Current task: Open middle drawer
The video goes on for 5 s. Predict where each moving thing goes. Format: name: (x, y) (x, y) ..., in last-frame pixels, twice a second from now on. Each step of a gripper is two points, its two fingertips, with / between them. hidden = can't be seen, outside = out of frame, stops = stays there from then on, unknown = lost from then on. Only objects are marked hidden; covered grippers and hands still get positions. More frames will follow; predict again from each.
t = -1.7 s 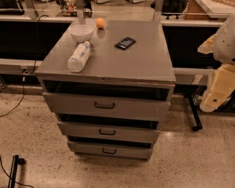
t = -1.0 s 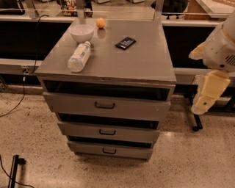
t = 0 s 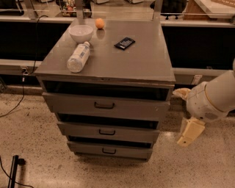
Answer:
robot gripper: (173, 93)/(181, 145) (160, 99)/(169, 151) (152, 104)/(160, 156) (145, 110)/(153, 160) (137, 119)/(144, 167) (136, 127)/(140, 171) (135, 130)/(139, 172) (135, 130)/(139, 171) (134, 129)/(138, 168) (133, 127)/(137, 164) (132, 125)/(136, 160)

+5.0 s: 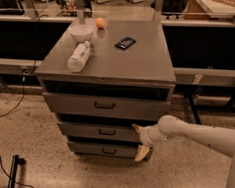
gray drawer with black handle: (108, 129) (108, 129) (108, 131) (107, 133) (107, 136) stops
robot gripper: (132, 125)/(136, 160) (134, 126)/(136, 153) (133, 129)/(135, 152) (132, 133)/(134, 154) (131, 140)/(133, 155) (127, 132)/(132, 165) (125, 130)/(132, 167) (125, 130)/(132, 167) (127, 129)/(133, 166) (128, 133)/(133, 157) (130, 136)/(132, 148)

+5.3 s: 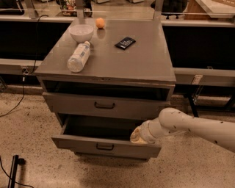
gray drawer with black handle: (107, 136) (107, 136) (107, 136) (107, 136) (107, 136) (107, 137) (106, 139) (106, 140) (106, 140) (106, 141) (105, 146)
robot gripper: (131, 139)/(131, 141) (130, 139)/(130, 141) (128, 136)/(129, 138) (127, 134)/(128, 136) (127, 134)/(127, 136) (126, 138)/(127, 139) (127, 141)/(127, 143) (127, 143)/(127, 145) (127, 144)/(128, 146) (127, 147)/(128, 149) (131, 156)/(131, 159)

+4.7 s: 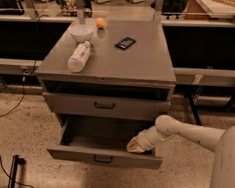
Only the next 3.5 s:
gray drawer with black handle: (106, 142) (105, 148) (104, 151) stops
robot gripper: (127, 148)/(128, 151) (132, 160)/(133, 163) (135, 167)/(136, 169) (137, 168)/(138, 170) (138, 162)/(140, 164) (138, 163)/(139, 166) (138, 163)/(139, 166) (134, 155)/(141, 175)

